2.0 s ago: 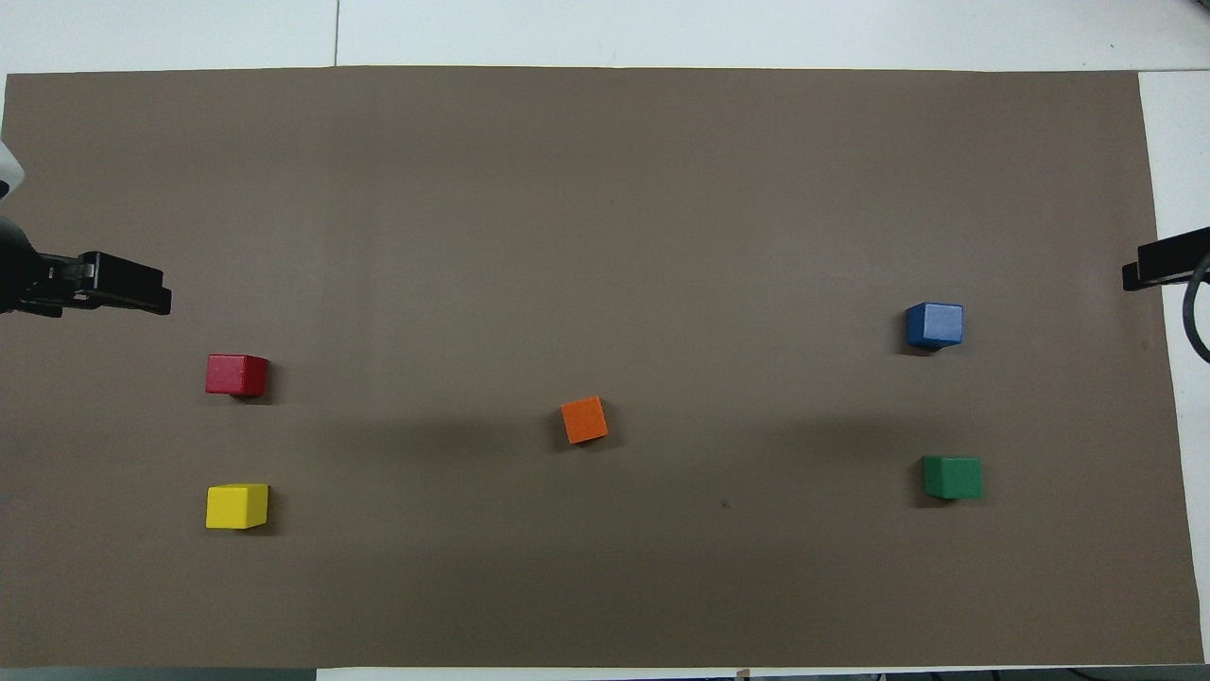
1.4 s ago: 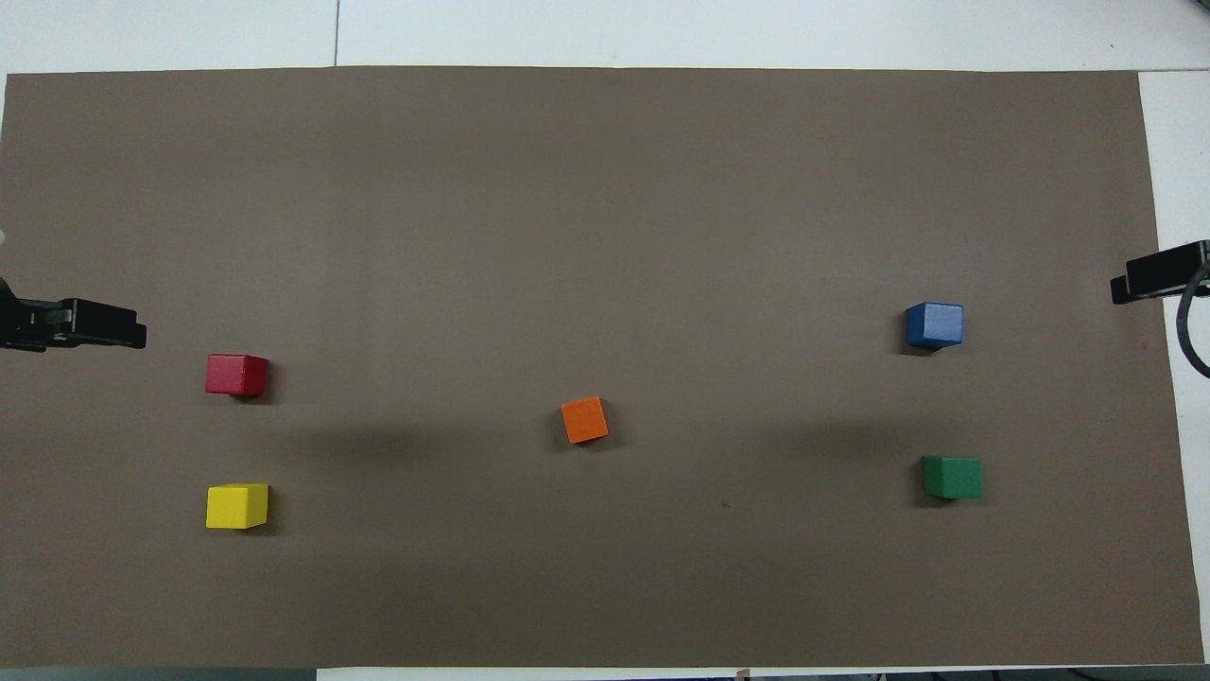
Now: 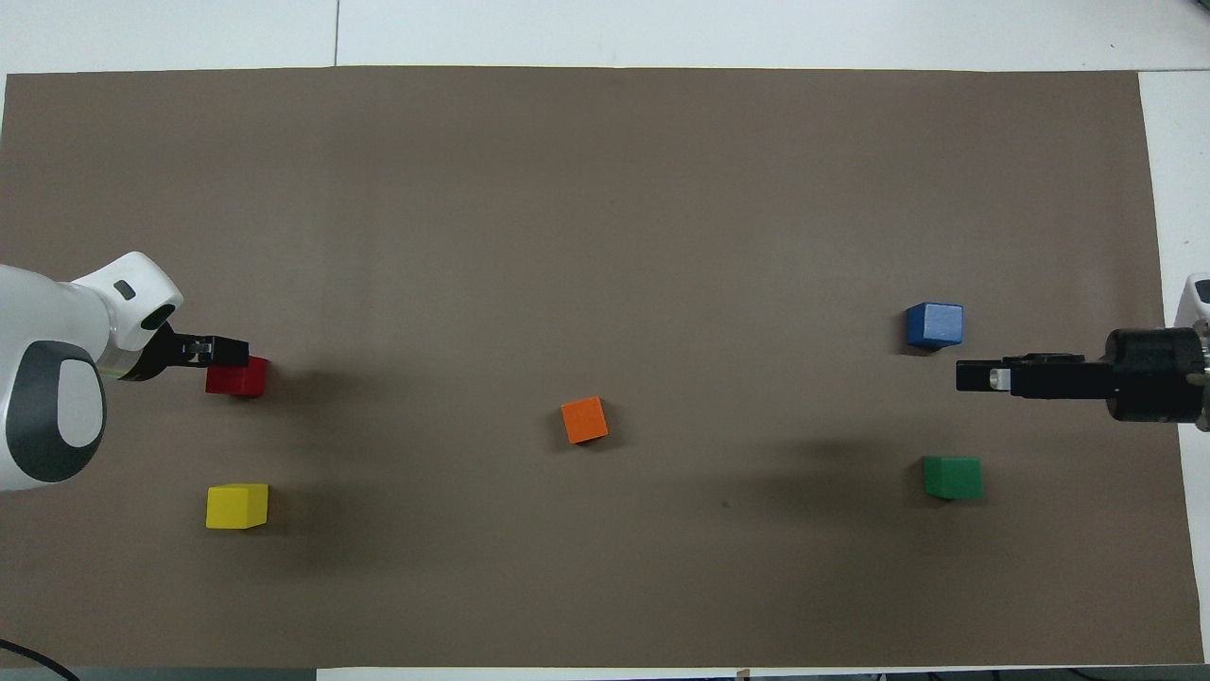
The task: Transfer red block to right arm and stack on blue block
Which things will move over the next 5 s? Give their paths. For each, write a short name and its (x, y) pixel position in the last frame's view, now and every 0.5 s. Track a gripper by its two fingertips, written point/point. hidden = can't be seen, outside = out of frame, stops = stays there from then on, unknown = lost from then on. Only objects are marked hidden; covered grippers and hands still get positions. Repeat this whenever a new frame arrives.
red block: (236, 375) (236, 375) (233, 375) (219, 362) (220, 329) (272, 325) (320, 327) (368, 328) (396, 328) (419, 327) (444, 327)
robot's left gripper: (239, 355)/(169, 355) (250, 360)/(182, 360) (245, 361)/(204, 361) (234, 348)/(194, 348) (214, 301)/(170, 315) (280, 281)/(246, 318) (309, 257)/(290, 313) (352, 288)/(329, 350) (385, 290)/(363, 355) (412, 282)/(390, 349) (432, 285)/(409, 353)
robot's right gripper: (953, 371)/(953, 377) (879, 395)/(919, 401) (792, 396)/(852, 396) (678, 392)/(739, 393) (608, 390)/(672, 386) (605, 367)/(661, 366) (599, 353)/(649, 356) (569, 348)/(609, 351) (496, 340)/(534, 341) (441, 344)/(483, 347) (429, 325)/(469, 327)

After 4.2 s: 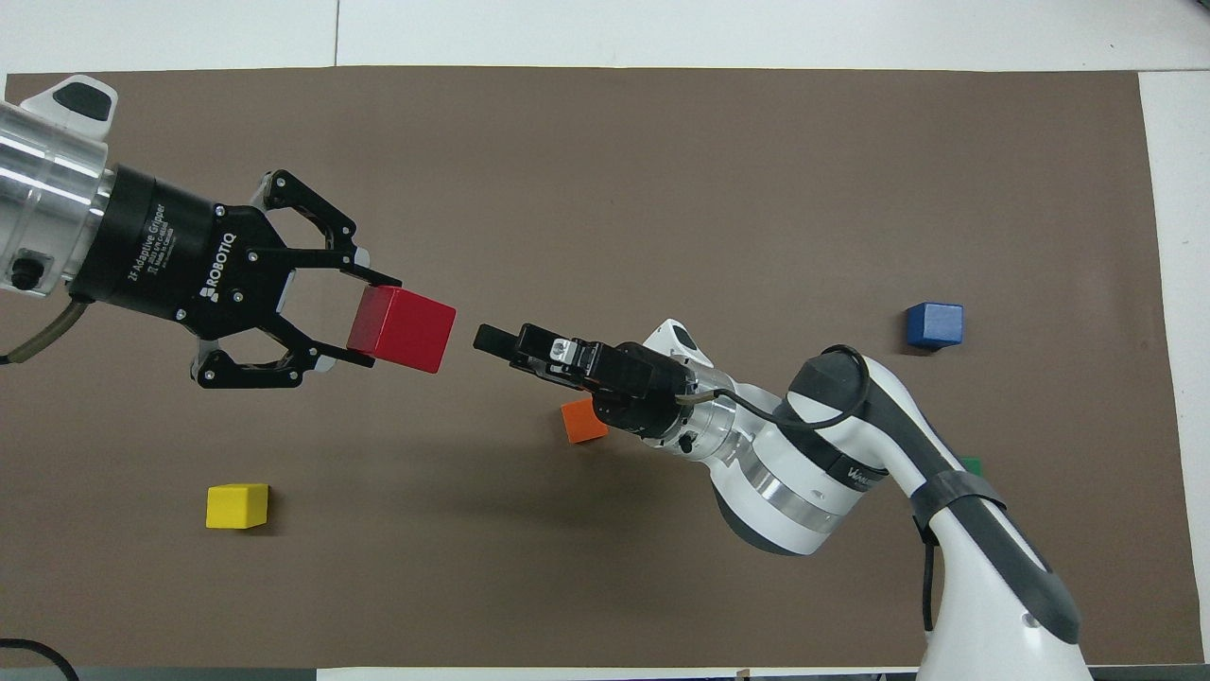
red block: (403, 327) (431, 327) (444, 327) (444, 327) (443, 320) (451, 307) (496, 276) (552, 254) (595, 254) (658, 271) (755, 304)
robot's left gripper: (390, 288)/(367, 354) (429, 285)/(406, 353) (432, 285)/(409, 353) (432, 286)/(410, 353) (434, 281)/(410, 354) (443, 264)/(402, 380) (442, 254)/(403, 370) (372, 253)/(325, 352) (261, 271)/(179, 326) (178, 305)/(77, 315) (156, 306)/(53, 300)
robot's right gripper: (480, 334)/(521, 335) (437, 338)/(480, 342) (426, 319)/(467, 320) (420, 311)/(443, 310) (420, 306)/(441, 305) (425, 292)/(446, 288) (485, 262)/(498, 250) (545, 245)/(553, 230) (573, 252)/(572, 239) (644, 271)/(627, 265) (745, 298)/(718, 300)

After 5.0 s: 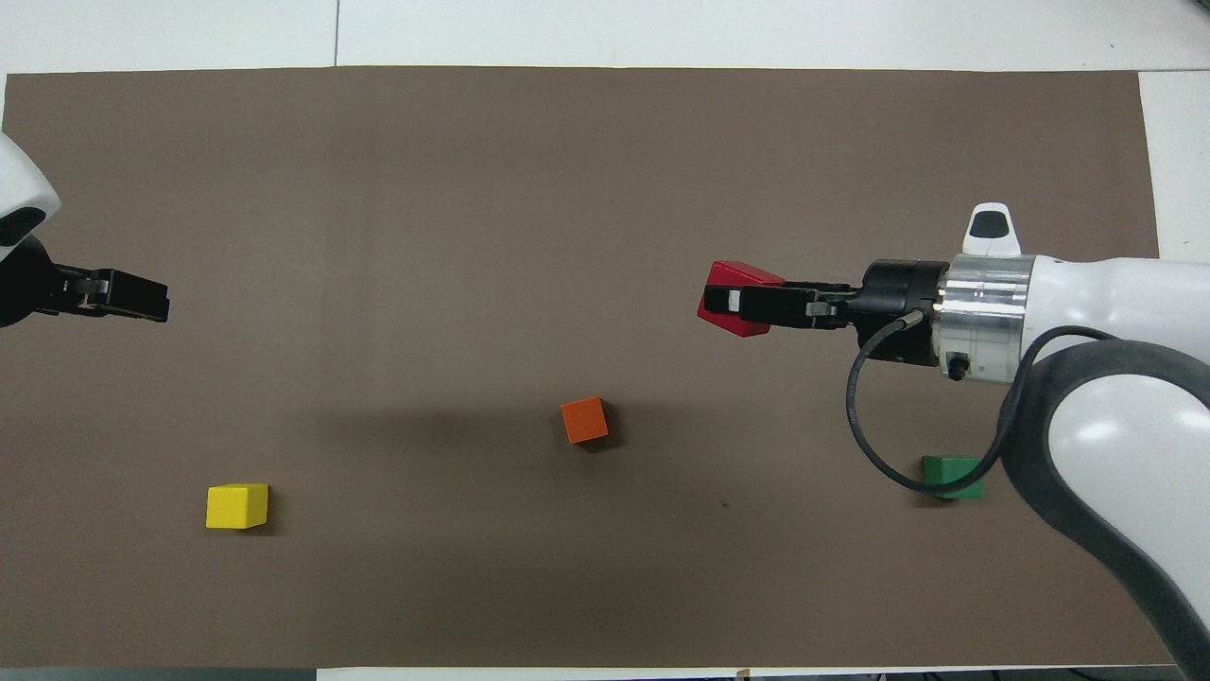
red block: (741, 299) (884, 347) (990, 357) (1008, 343) (989, 326) (973, 318) (963, 322) (959, 322) stops
robot's left gripper: (156, 308)/(53, 303) (157, 301)/(54, 295) (160, 302)/(57, 296) (165, 303)/(63, 296) (165, 301)/(62, 293) (175, 301)/(73, 292) (172, 298)/(69, 289) (180, 293)/(77, 283) (184, 291)/(83, 281) (198, 301)/(100, 292) (203, 307)/(106, 299)
robot's right gripper: (732, 294)/(706, 295) (879, 340)/(847, 350) (997, 354)/(953, 364) (1026, 343)/(977, 347) (997, 321)/(952, 323) (991, 319)/(949, 320) (978, 319)/(938, 322) (976, 320)/(936, 324) (975, 317)/(935, 321) stops

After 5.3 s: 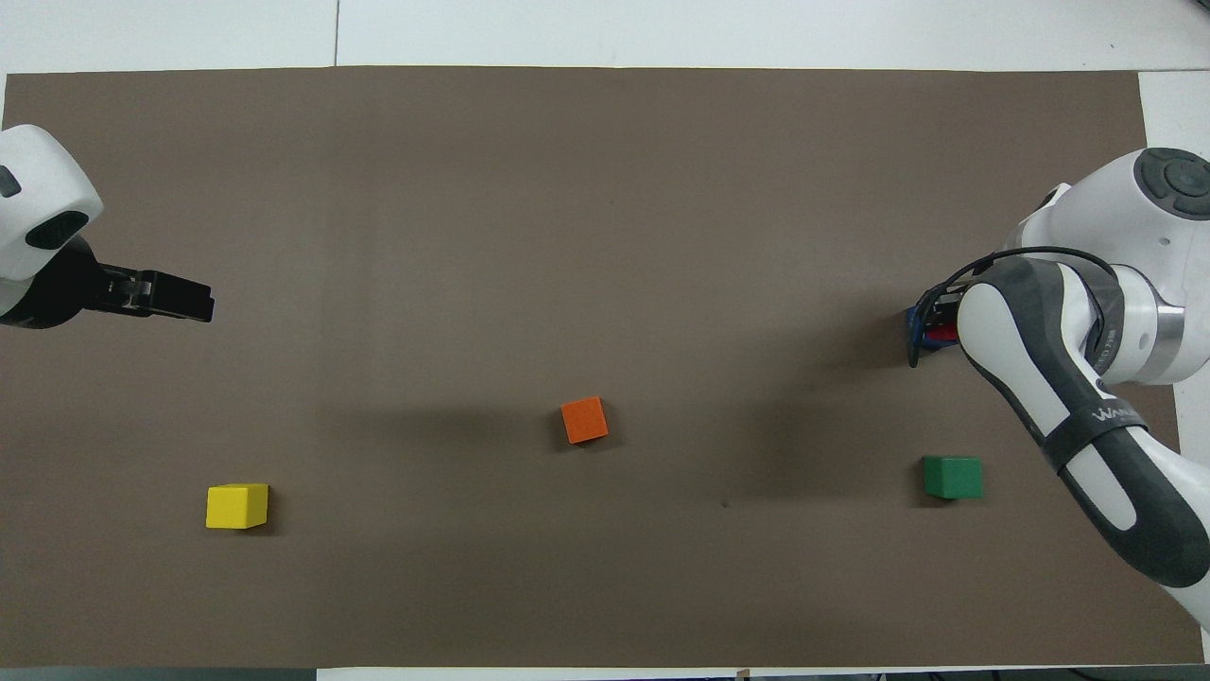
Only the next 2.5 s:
robot's right gripper: (968, 317)/(926, 321) (985, 313)/(917, 319) (1018, 269)/(944, 276) (1119, 238)/(1031, 244) outside/(1119, 289) outside/(1141, 322)

